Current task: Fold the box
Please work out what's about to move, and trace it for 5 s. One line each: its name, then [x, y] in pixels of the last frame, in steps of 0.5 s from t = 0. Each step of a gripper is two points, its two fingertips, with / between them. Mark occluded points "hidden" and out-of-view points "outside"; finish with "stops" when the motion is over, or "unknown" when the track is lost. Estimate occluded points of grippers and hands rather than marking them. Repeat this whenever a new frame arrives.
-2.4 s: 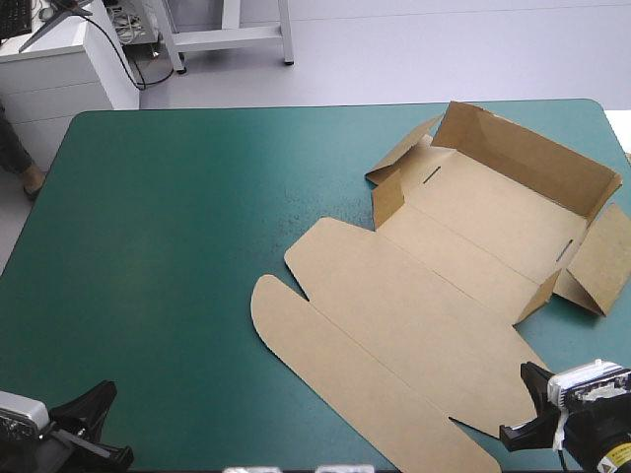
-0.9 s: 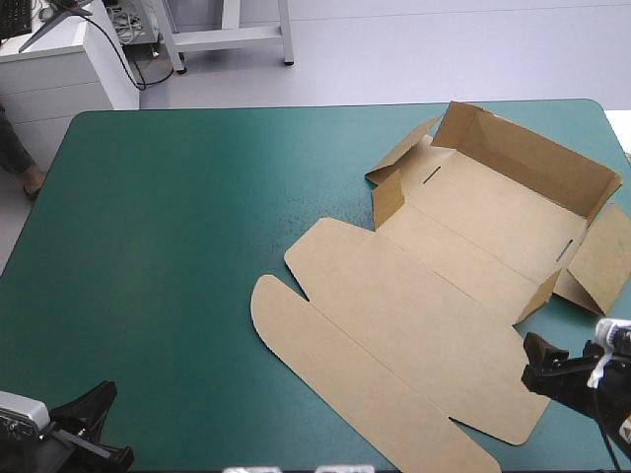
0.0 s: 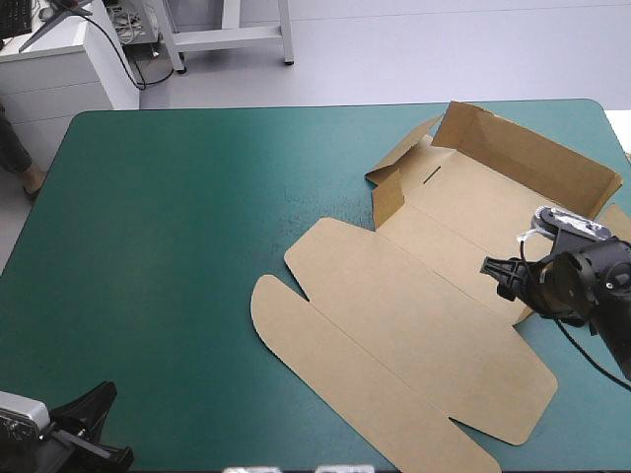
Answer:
brown cardboard box: [446, 283] [446, 283] [446, 283] [431, 276] [393, 259] [326, 303] [295, 336] [303, 339] stops
right gripper: [505, 293]/[554, 305] [516, 293]/[550, 302] [528, 293]/[545, 298] [516, 273]/[523, 275] [466, 217]/[472, 216] [373, 225]/[377, 221] [330, 248]/[331, 242] [318, 249]/[319, 243] [315, 250]/[314, 228] [308, 222]/[316, 194] [343, 145]/[372, 118]

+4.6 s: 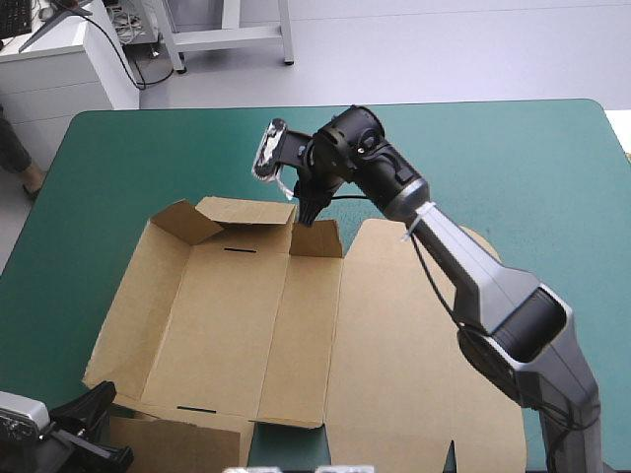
left gripper: [106, 381]/[113, 384] [106, 381]/[113, 384] [105, 381]/[114, 384] [96, 380]/[122, 386] [88, 375]/[136, 386] [65, 316]/[119, 320] [74, 291]/[117, 290] [103, 306]/[124, 309] [122, 336]/[140, 333] [136, 343]/[143, 341] [149, 318]/[155, 316]
right gripper: [306, 212]/[317, 184] [361, 133]/[394, 107] [488, 272]/[524, 245] [513, 366]/[520, 361] [510, 383]/[517, 379] [506, 386]/[513, 380] [503, 389]/[509, 383] stops

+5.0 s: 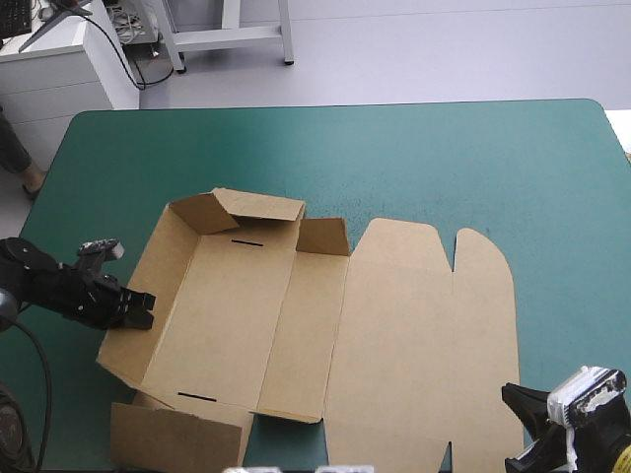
brown cardboard box: [313, 334] [330, 307] [349, 314] [347, 325] [345, 334] [339, 341] [334, 346] stops
left gripper: [146, 326]/[152, 323] [188, 229]/[193, 230] [250, 196]/[253, 200] [282, 197]/[283, 202] [293, 211]/[293, 217] [291, 216]/[291, 222] stops
right gripper: [502, 389]/[508, 383] [502, 389]/[508, 383] [501, 390]/[507, 384] [500, 390]/[507, 384] [499, 389]/[509, 382] [496, 385]/[519, 370] [505, 371]/[541, 354] [541, 314]/[586, 309] [536, 237]/[588, 232] [499, 173]/[547, 169] [468, 164]/[507, 155]

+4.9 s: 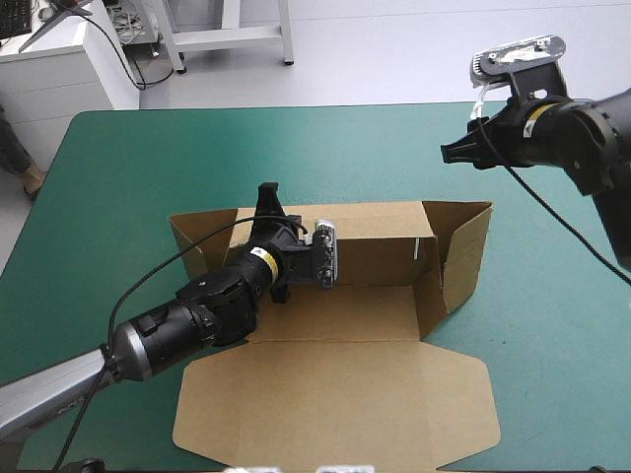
brown cardboard box: [334, 346] [334, 346] [334, 346] [330, 346] [326, 348] [326, 348] [325, 348] [324, 348] [322, 345] [319, 341] [324, 338]
left gripper: [290, 220]/[290, 226] [290, 220]/[290, 226] [290, 220]/[290, 226] [290, 220]/[290, 226] [290, 220]/[290, 226] [291, 220]/[291, 226] [291, 220]/[291, 226] [292, 220]/[292, 226] [289, 218]/[289, 228] [282, 218]/[285, 237] [276, 225]/[286, 251]
right gripper: [475, 161]/[517, 152] [451, 172]/[485, 162] [446, 185]/[466, 178] [441, 215]/[450, 213] [455, 268]/[465, 266] [437, 273]/[455, 270] [418, 278]/[445, 274] [405, 282]/[437, 277] [399, 277]/[422, 273] [397, 266]/[405, 265] [404, 260]/[412, 260]

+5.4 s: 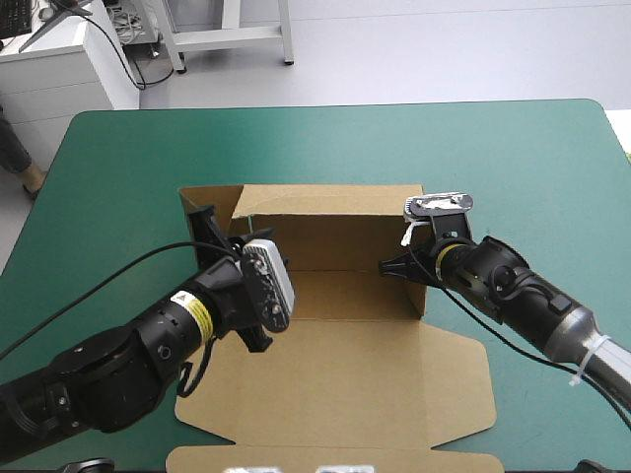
brown cardboard box: [327, 335] [352, 324] [366, 316] [367, 315] [366, 314] [370, 315] [373, 315] [373, 315] [373, 315] [375, 315] [381, 310]
left gripper: [272, 230]/[287, 262] [186, 157]/[213, 189] [104, 168]/[141, 190] [91, 235]/[116, 247] [94, 311]/[102, 313] [89, 335]/[97, 336] [90, 341]/[98, 342] [90, 345]/[98, 346] stops
right gripper: [410, 255]/[418, 255] [433, 239]/[441, 239] [441, 220]/[449, 220] [436, 212]/[443, 212] [428, 208]/[436, 207] [428, 196]/[451, 192] [433, 174]/[466, 168] [434, 168]/[469, 161] [432, 201]/[466, 194] [435, 234]/[458, 229] [443, 226]/[450, 224]

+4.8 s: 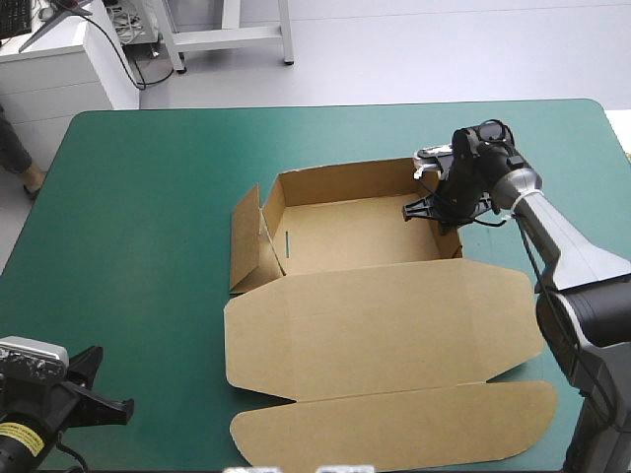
brown cardboard box: [379, 314] [389, 282] [399, 253] [406, 239] [406, 239] [404, 240] [400, 241] [399, 242] [404, 241] [408, 252] [411, 262]
left gripper: [94, 347]/[102, 348] [94, 347]/[102, 348] [87, 344]/[113, 348] [79, 335]/[131, 345] [96, 296]/[150, 307] [122, 224]/[170, 228] [141, 194]/[154, 187] [235, 198]/[238, 192] [273, 185]/[273, 179] [281, 177]/[280, 170] [283, 172]/[282, 164]
right gripper: [443, 233]/[450, 231] [460, 197]/[467, 195] [483, 170]/[490, 169] [498, 161]/[506, 160] [498, 161]/[506, 160] [497, 161]/[505, 160] [494, 163]/[502, 162] [492, 163]/[500, 162] [495, 163]/[503, 162] [487, 167]/[495, 166] [478, 171]/[486, 169]

